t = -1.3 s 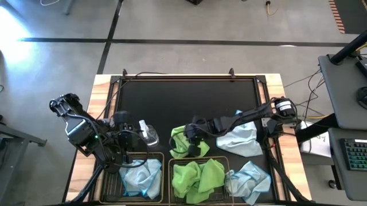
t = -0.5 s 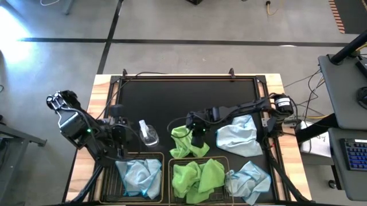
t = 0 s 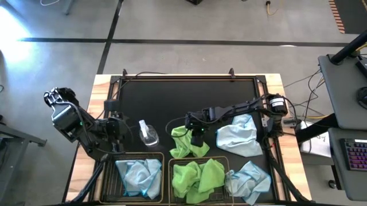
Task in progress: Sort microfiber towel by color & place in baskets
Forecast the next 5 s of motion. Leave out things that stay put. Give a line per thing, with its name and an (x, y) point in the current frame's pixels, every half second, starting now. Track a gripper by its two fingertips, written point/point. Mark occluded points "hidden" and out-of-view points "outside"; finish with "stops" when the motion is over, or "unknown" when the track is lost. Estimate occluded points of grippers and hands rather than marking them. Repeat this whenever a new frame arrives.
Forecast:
green microfiber towel: (188, 142) (188, 142) (188, 142) (188, 143) (186, 145) (183, 146) (178, 144) (175, 141) (175, 148) (177, 161) (178, 157)
right gripper: (188, 144)/(189, 132) (188, 142)/(189, 134) (189, 141)/(189, 135) (188, 139)/(188, 136) (185, 137)/(185, 134) (181, 136)/(181, 133) (176, 133)/(176, 130) (173, 132)/(172, 129) (174, 141)/(173, 138) (177, 155)/(176, 152) (177, 149)/(176, 146)

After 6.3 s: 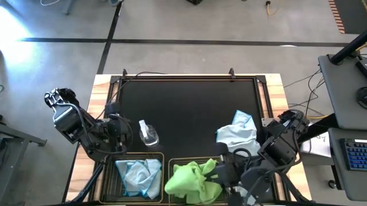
green microfiber towel: (192, 181) (194, 179) (197, 177) (197, 177) (196, 177) (195, 178) (195, 180) (198, 184) stops
right gripper: (204, 178)/(203, 175) (212, 176)/(212, 173) (220, 175)/(219, 172) (220, 175)/(219, 172) (218, 176)/(218, 172) (216, 179)/(216, 174) (216, 183)/(214, 174) (218, 185)/(215, 172) (219, 182)/(218, 169) (227, 168)/(226, 157) (221, 165)/(218, 154)

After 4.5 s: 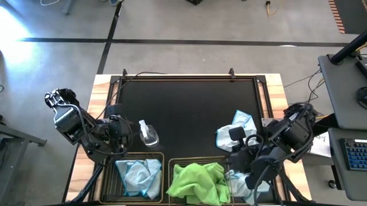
right gripper: (227, 168)/(226, 157) (221, 165)/(218, 154) (226, 156)/(225, 147) (232, 146)/(231, 139) (241, 138)/(241, 132) (250, 141)/(249, 129) (247, 145)/(246, 130) (244, 147)/(241, 134) (241, 149)/(239, 137) (237, 149)/(235, 140) (235, 148)/(234, 142)

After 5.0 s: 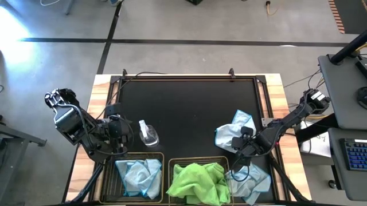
light blue microfiber towel: (237, 134) (237, 134) (237, 134) (237, 135) (234, 135) (231, 136) (212, 139) (193, 145) (180, 154) (173, 152) (166, 150)
left gripper: (128, 146)/(129, 133) (128, 146)/(129, 133) (128, 146)/(129, 133) (128, 146)/(129, 133) (128, 146)/(129, 133) (128, 146)/(129, 133) (131, 149)/(131, 136) (133, 152)/(133, 137) (136, 152)/(136, 138) (141, 151)/(142, 138) (146, 149)/(148, 139)
right gripper: (235, 148)/(234, 142) (236, 147)/(235, 143) (237, 146)/(236, 144) (236, 146)/(235, 143) (234, 145)/(233, 142) (232, 144)/(232, 141) (223, 134)/(222, 131) (205, 138)/(204, 135) (189, 146)/(189, 143) (181, 144)/(180, 141) (172, 141)/(171, 139)

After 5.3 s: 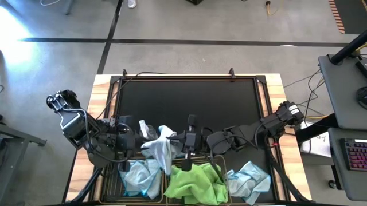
light blue microfiber towel: (162, 149) (162, 150) (161, 152) (161, 153) (163, 156) (161, 161) (148, 162) (133, 170) (130, 174) stops
left gripper: (149, 149)/(152, 139) (152, 150)/(154, 141) (154, 152)/(157, 142) (155, 150)/(157, 145) (156, 149)/(157, 146) (147, 154)/(148, 151) (132, 156)/(133, 154) (117, 167)/(118, 165) (116, 172)/(116, 170) (123, 174)/(124, 172) (128, 176)/(128, 174)
right gripper: (167, 140)/(166, 137) (165, 143)/(165, 140) (164, 145)/(163, 143) (165, 147)/(163, 144) (169, 157)/(164, 150) (180, 152)/(175, 140) (186, 145)/(185, 135) (189, 143)/(190, 134) (192, 143)/(193, 135) (194, 143)/(195, 136) (195, 143)/(196, 136)

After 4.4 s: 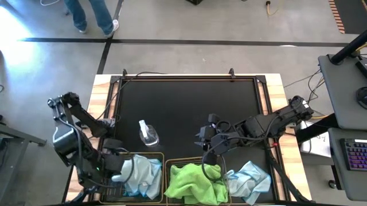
left gripper: (122, 173)/(123, 171) (127, 177)/(128, 175) (130, 175)/(131, 171) (132, 174)/(134, 167) (132, 173)/(137, 163) (132, 170)/(136, 161) (132, 170)/(136, 161) stops
right gripper: (194, 143)/(195, 136) (194, 143)/(196, 136) (195, 143)/(196, 136) (197, 144)/(199, 137) (206, 145)/(207, 138) (216, 152)/(216, 144) (222, 168)/(220, 159) (228, 184)/(225, 174) (231, 190)/(228, 178) (233, 189)/(230, 178) (234, 189)/(231, 180)

